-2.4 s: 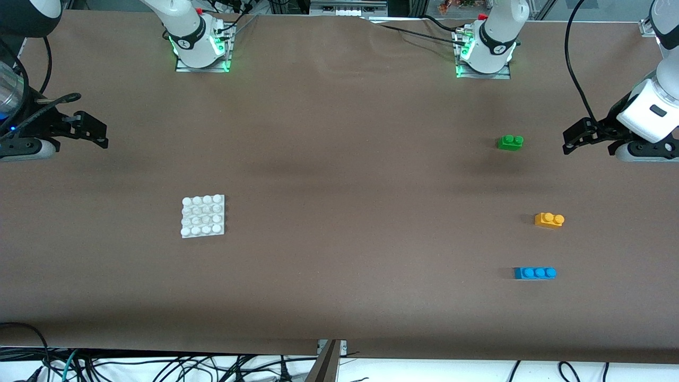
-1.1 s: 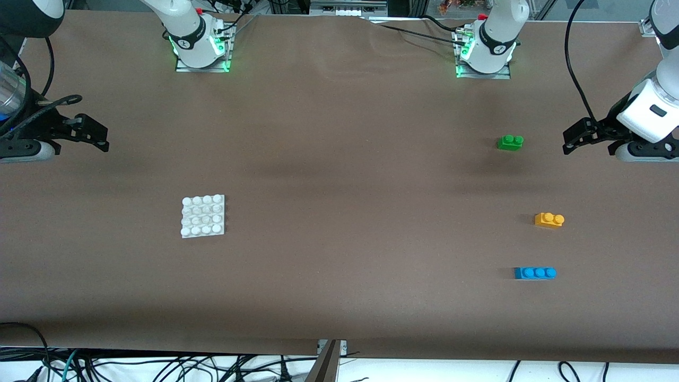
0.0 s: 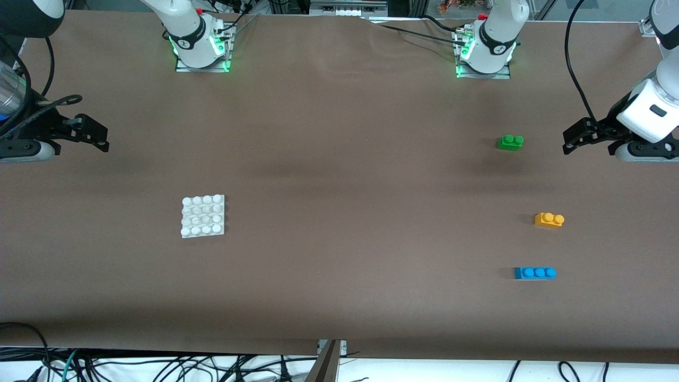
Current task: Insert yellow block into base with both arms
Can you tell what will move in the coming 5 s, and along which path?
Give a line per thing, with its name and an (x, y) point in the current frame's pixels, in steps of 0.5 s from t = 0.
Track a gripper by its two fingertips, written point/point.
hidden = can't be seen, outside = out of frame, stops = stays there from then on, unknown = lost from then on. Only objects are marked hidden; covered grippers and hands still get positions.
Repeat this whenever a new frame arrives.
robot's right gripper: (62, 151)/(106, 148) (62, 151)/(106, 148) (62, 151)/(106, 148) (65, 160)/(108, 157) (88, 175)/(128, 171) (119, 193)/(155, 189) (149, 215)/(181, 212) (163, 215)/(191, 213) (167, 219)/(195, 218) (170, 219)/(197, 217) (173, 220)/(200, 219)

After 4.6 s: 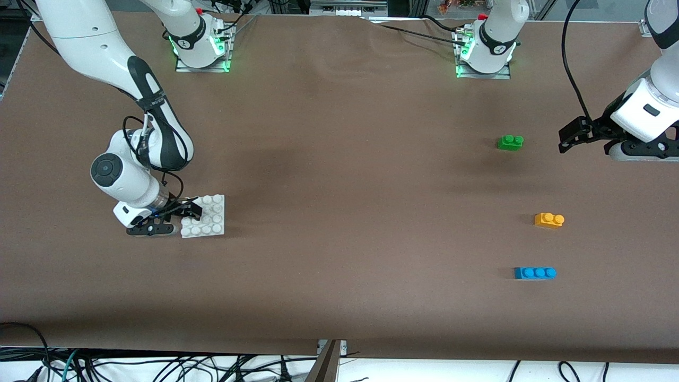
white studded base plate: (204, 216) (204, 216) (203, 216) (202, 217) (207, 218) (221, 217) (252, 215) (285, 213) (315, 203) (337, 198) (343, 195)
robot's right gripper: (170, 219)/(197, 217) (173, 220)/(200, 219) (176, 221)/(199, 220) (178, 222)/(200, 221) (185, 222)/(204, 221) (200, 221)/(218, 220) (229, 219)/(247, 219) (260, 217)/(278, 218) (295, 202)/(313, 202) (316, 196)/(334, 195) (325, 193)/(343, 190)

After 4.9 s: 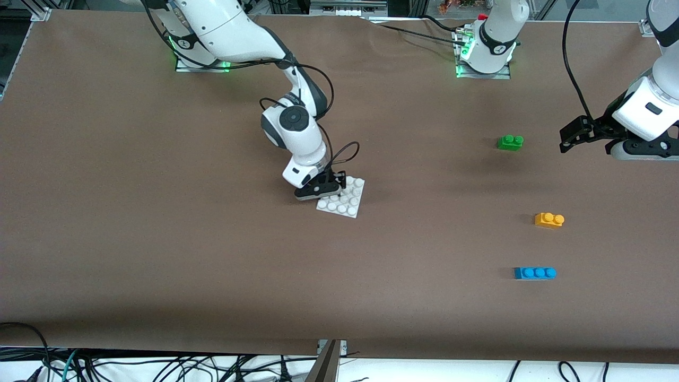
white studded base plate: (341, 196) (350, 192) (360, 187) stops
robot's left gripper: (563, 149)/(604, 149) (563, 149)/(604, 149) (563, 149)/(604, 149) (563, 149)/(604, 149) (563, 149)/(604, 149) (562, 149)/(604, 149) (565, 157)/(605, 160) (566, 190)/(601, 195) (550, 200)/(583, 205) (542, 208)/(574, 215) (546, 214)/(576, 221)
robot's right gripper: (320, 197)/(338, 193) (339, 184)/(357, 179) (328, 192)/(349, 188) (286, 204)/(317, 201) (209, 205)/(246, 205) (129, 160)/(168, 160) (112, 131)/(150, 130) (106, 133)/(145, 132) (91, 136)/(133, 136) stops

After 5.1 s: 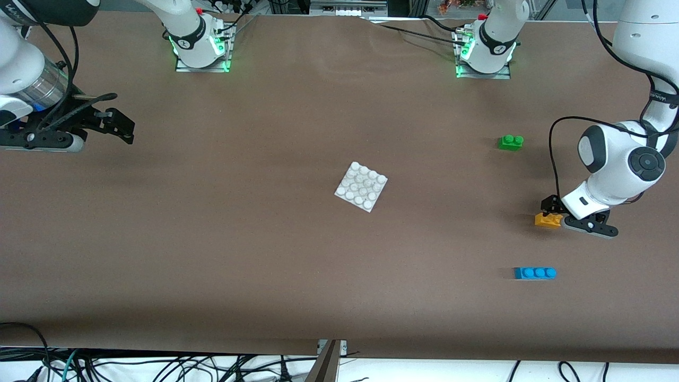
yellow block: (548, 220) (548, 220) (550, 220) (552, 222) (551, 218) (537, 206) (481, 195) (419, 187) (377, 182) (366, 178) (365, 178)
robot's left gripper: (545, 214)/(576, 222) (540, 216)/(569, 224) (539, 220)/(564, 226) (541, 222)/(562, 227) (544, 218)/(565, 223) (526, 205)/(549, 210) (466, 193)/(490, 196) (390, 173)/(411, 181) (360, 177)/(378, 187) (353, 172)/(371, 181) (354, 174)/(372, 182)

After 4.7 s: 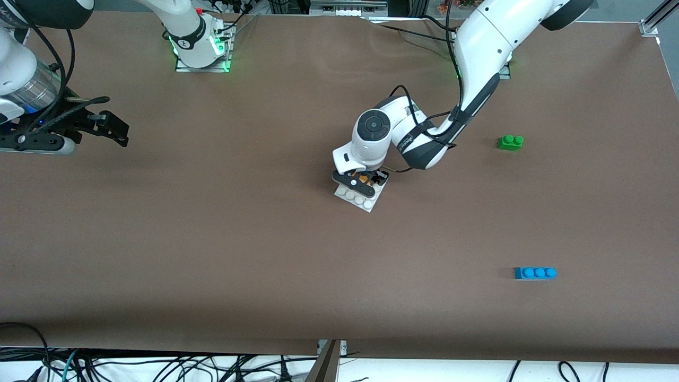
robot's left gripper: (354, 172)/(371, 181) (357, 176)/(375, 184) (355, 175)/(373, 184) (355, 176)/(372, 184) (352, 175)/(376, 185) (352, 172)/(379, 181) (380, 160)/(414, 164) (450, 176)/(489, 172) (523, 163)/(564, 162) (539, 147)/(579, 149) (546, 142)/(586, 143)

